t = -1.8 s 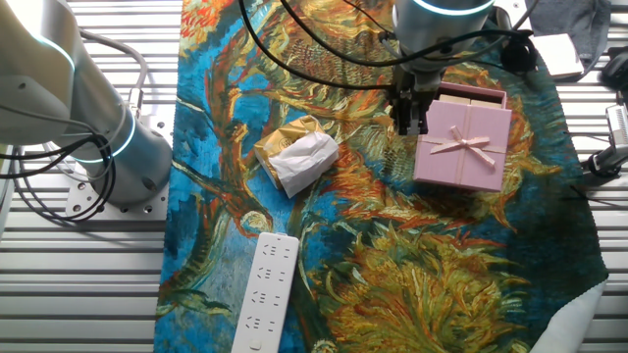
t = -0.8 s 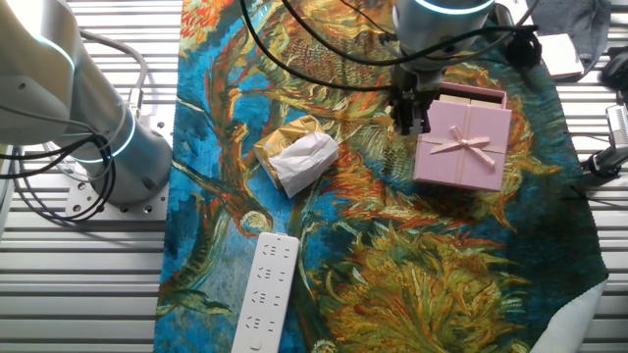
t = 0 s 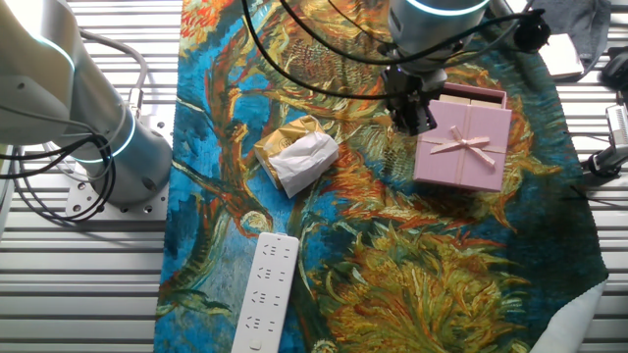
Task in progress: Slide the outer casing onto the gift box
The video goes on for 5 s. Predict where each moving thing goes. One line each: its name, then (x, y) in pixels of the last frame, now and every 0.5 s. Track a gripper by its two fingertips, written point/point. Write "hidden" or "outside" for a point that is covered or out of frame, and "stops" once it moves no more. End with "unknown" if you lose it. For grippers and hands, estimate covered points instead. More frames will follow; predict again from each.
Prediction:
gripper: (398, 128)/(398, 128) (416, 132)/(416, 132) (439, 139)/(439, 139) (453, 156)/(453, 156) (454, 164)/(454, 164) (453, 164)/(453, 164) (454, 164)/(454, 164) (453, 164)/(453, 164) (454, 164)/(454, 164) (461, 183)/(461, 183) (480, 205)/(480, 205)

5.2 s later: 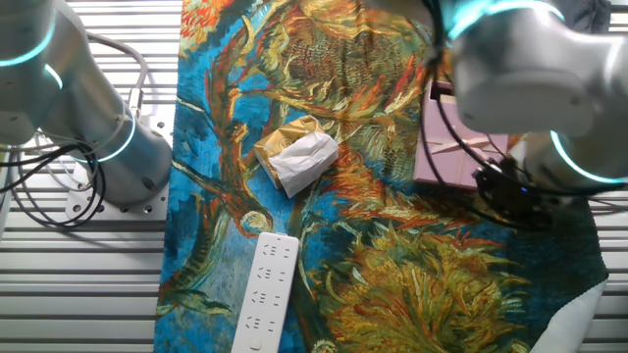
gripper: (490, 209)/(490, 209) (493, 211)/(493, 211) (491, 212)/(491, 212) (489, 208)/(489, 208) (488, 207)/(488, 207) (489, 207)/(489, 207) (489, 207)/(489, 207) (488, 207)/(488, 207) (487, 208)/(487, 208) (482, 209)/(482, 209) (476, 205)/(476, 205)

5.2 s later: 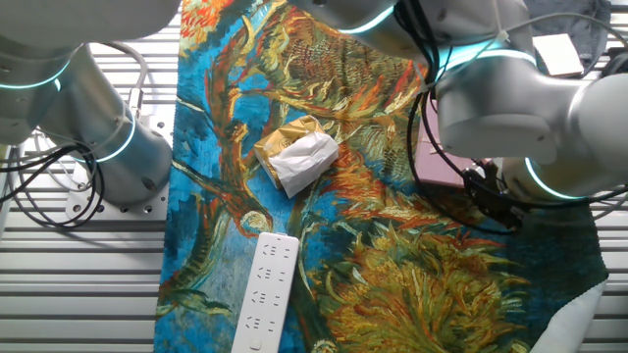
pink outer casing with bow: (463, 146) (463, 146) (463, 146) (463, 146) (463, 142) (463, 136) (463, 133) (463, 129) (463, 126) stops
gripper: (473, 204)/(473, 204) (473, 201)/(473, 201) (473, 198)/(473, 198) (473, 196)/(473, 196) (473, 192)/(473, 192) (472, 186)/(472, 186) (473, 184)/(473, 184) (479, 178)/(479, 178) (482, 170)/(482, 170) (487, 166)/(487, 166) (491, 162)/(491, 162)

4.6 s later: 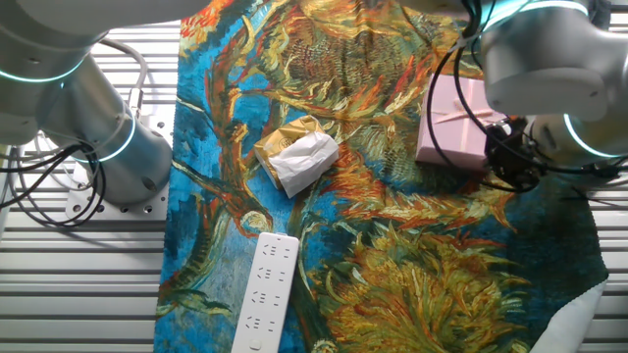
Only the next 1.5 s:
gripper: (487, 166)/(487, 166) (491, 162)/(491, 162) (490, 159)/(490, 159) (495, 154)/(495, 154)

